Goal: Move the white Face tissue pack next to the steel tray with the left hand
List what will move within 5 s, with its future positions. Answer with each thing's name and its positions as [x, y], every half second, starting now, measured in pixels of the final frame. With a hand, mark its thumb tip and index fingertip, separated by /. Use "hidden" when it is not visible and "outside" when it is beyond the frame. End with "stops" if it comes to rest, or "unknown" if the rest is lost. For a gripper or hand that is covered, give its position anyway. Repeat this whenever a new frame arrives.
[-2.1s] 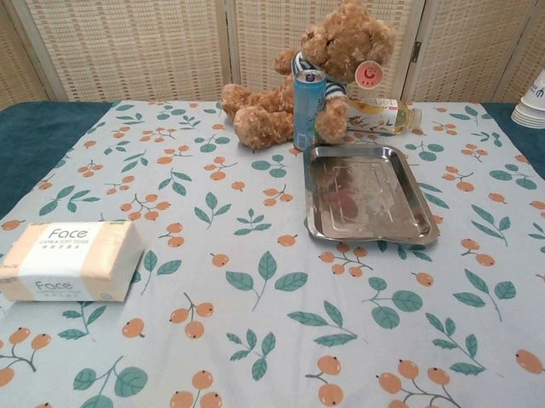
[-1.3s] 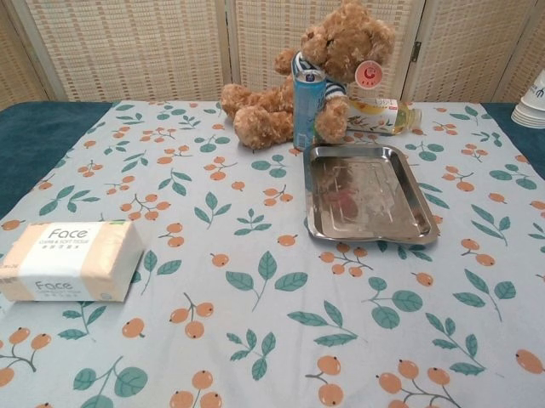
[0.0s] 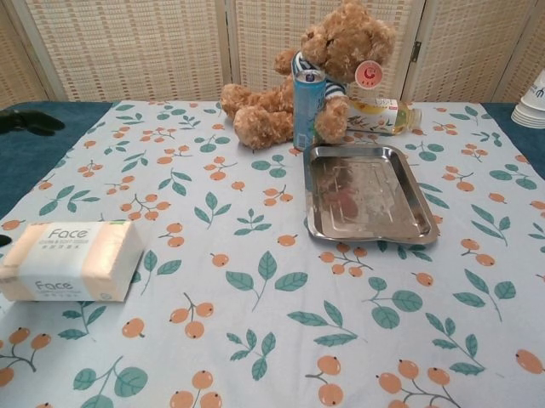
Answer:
white Face tissue pack: [72, 260] [72, 260] [72, 260] [72, 260] [72, 260] [71, 261] [87, 251] [148, 207] [186, 173] [183, 175] [177, 188]
five-fingered robot hand: [10, 240]/[63, 126] [102, 280]/[154, 173] [119, 277]/[168, 181] [106, 283]/[152, 194] [97, 286]/[141, 202] [90, 292]/[132, 213] [105, 278]/[136, 206] [163, 226]/[169, 151] [196, 177]/[169, 113] [192, 172]/[155, 119] [186, 185]/[149, 136]

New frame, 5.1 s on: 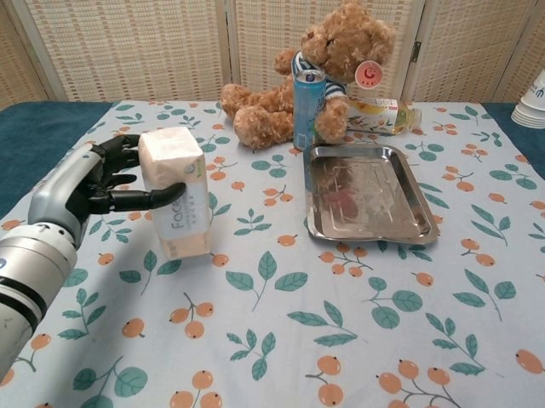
white Face tissue pack: [176, 190] [170, 203] [157, 212] stops
five-fingered robot hand: [185, 187]/[147, 139] [178, 200]/[142, 153] [162, 222]/[120, 174] [170, 226]/[132, 151] [162, 234]/[131, 150] [157, 200]/[126, 116] [169, 168]/[146, 74] [174, 154]/[169, 61] [170, 171]/[187, 87] [173, 190]/[194, 105] [172, 209]/[187, 127]

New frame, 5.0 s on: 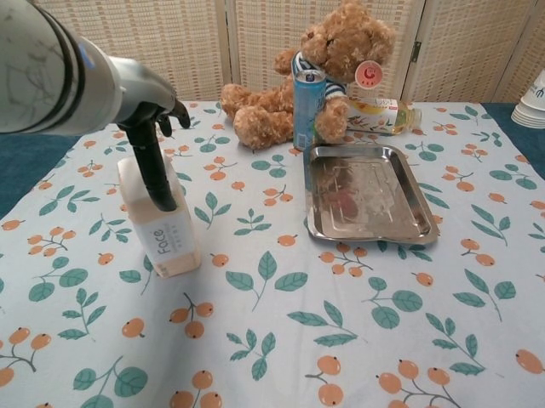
white Face tissue pack: [159, 212] [159, 212] [159, 212] [159, 212] [160, 212] [198, 177] [228, 142] [234, 157] [231, 190] [227, 198] [223, 210]
five-fingered robot hand: [172, 209]/[187, 127] [171, 216]/[185, 134] [166, 218]/[177, 139] [158, 216]/[169, 139] [159, 213]/[169, 150] [194, 176]/[194, 123] [214, 146]/[205, 93] [213, 170]/[203, 117] [211, 204]/[201, 155] [207, 213]/[192, 153] [205, 221]/[186, 145]

